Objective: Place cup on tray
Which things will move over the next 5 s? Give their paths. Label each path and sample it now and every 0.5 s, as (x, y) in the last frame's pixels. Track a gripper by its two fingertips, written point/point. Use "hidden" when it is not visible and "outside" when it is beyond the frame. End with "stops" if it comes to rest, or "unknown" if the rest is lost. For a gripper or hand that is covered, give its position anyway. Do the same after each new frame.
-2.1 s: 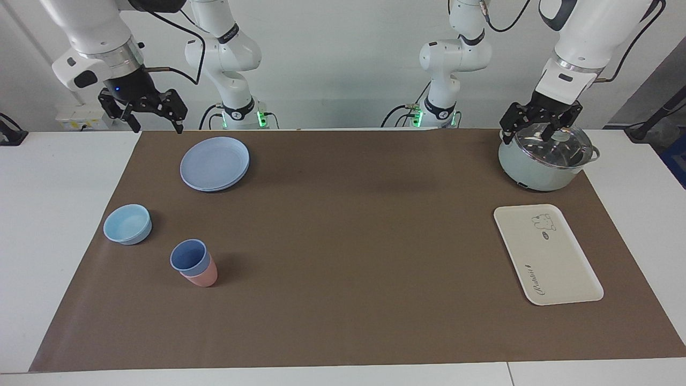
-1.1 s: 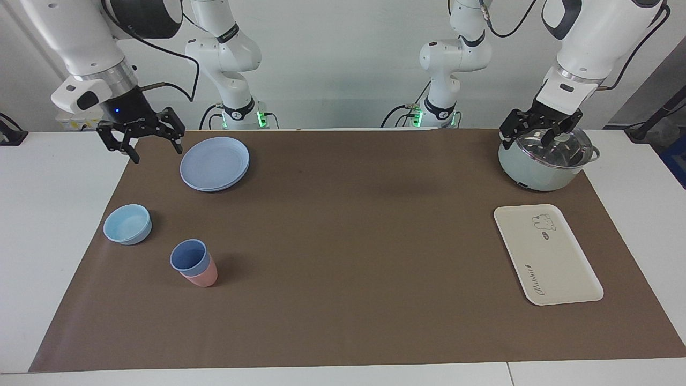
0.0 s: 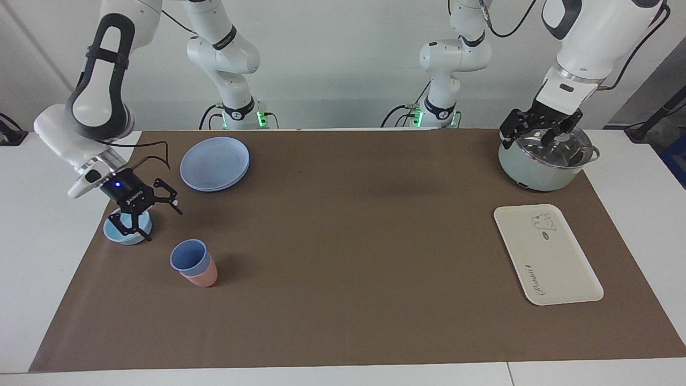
blue cup: (193, 261) (193, 261) (193, 261) (193, 261) (193, 261) (193, 261) (192, 261) (188, 256) (195, 238) (215, 210) (244, 198)
pink cup: (197, 267) (197, 267) (197, 267) (197, 267) (197, 267) (197, 267) (196, 268) (191, 261) (196, 243) (212, 213) (237, 201)
robot's left gripper: (508, 146)/(544, 143) (508, 146)/(544, 143) (508, 146)/(544, 143) (508, 146)/(544, 143) (508, 146)/(544, 143) (508, 146)/(544, 143) (508, 146)/(544, 143) (506, 149)/(542, 147) (453, 163)/(477, 168) (342, 179)/(364, 185) (297, 192)/(315, 197)
robot's right gripper: (152, 239)/(181, 215) (162, 254)/(189, 230) (172, 265)/(199, 242) (182, 271)/(210, 248) (182, 276)/(211, 253) (184, 279)/(213, 256) (187, 280)/(212, 260) (183, 275)/(208, 254) (171, 252)/(198, 230) (212, 222)/(236, 201) (248, 212)/(268, 191)

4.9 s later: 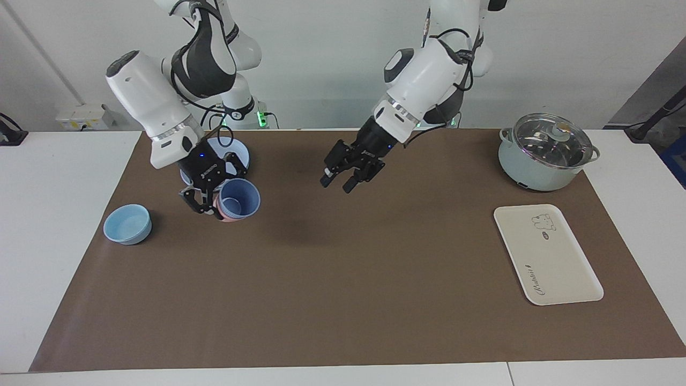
blue cup: (237, 199) (263, 194) (266, 192) (339, 206) (411, 218) (552, 237) (562, 247) (567, 257) stops
pink cup: (232, 203) (252, 197) (254, 195) (252, 195) (241, 201) (203, 226) (193, 250) (195, 261) stops
robot's left gripper: (305, 191)/(323, 196) (279, 197)/(294, 201) (281, 197)/(283, 197) (327, 202)/(329, 202) (468, 219)/(470, 219) (575, 234)/(577, 234) (579, 245)/(581, 244) (583, 256)/(585, 255) (578, 258)/(595, 253) (562, 234)/(595, 231) (512, 198)/(551, 200)
robot's right gripper: (240, 214)/(261, 193) (249, 211)/(268, 190) (249, 209)/(269, 189) (250, 208)/(269, 188) (222, 214)/(243, 194) (192, 243)/(217, 221) (185, 264)/(210, 243) (185, 274)/(209, 254) (182, 274)/(210, 250) (173, 270)/(203, 246) (161, 246)/(192, 221)

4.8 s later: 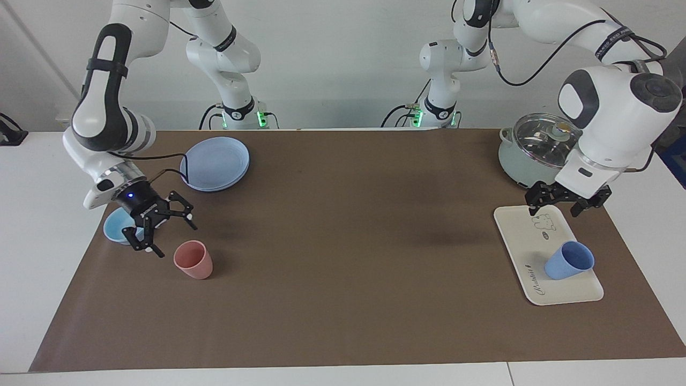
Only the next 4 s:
robot's left gripper: (534, 212)/(573, 213) (496, 189)/(536, 191) (525, 174)/(563, 173) (526, 176)/(563, 175) (529, 172)/(568, 170) (525, 170)/(564, 168) (526, 169)/(565, 167) (519, 165)/(557, 164) (519, 164)/(556, 162)
robot's right gripper: (165, 256)/(196, 231) (151, 237)/(185, 214) (162, 231)/(199, 213) (180, 220)/(218, 208) (184, 184)/(223, 179) (158, 141)/(199, 140) (146, 136)/(186, 137) (142, 133)/(183, 133) (142, 131)/(182, 132)

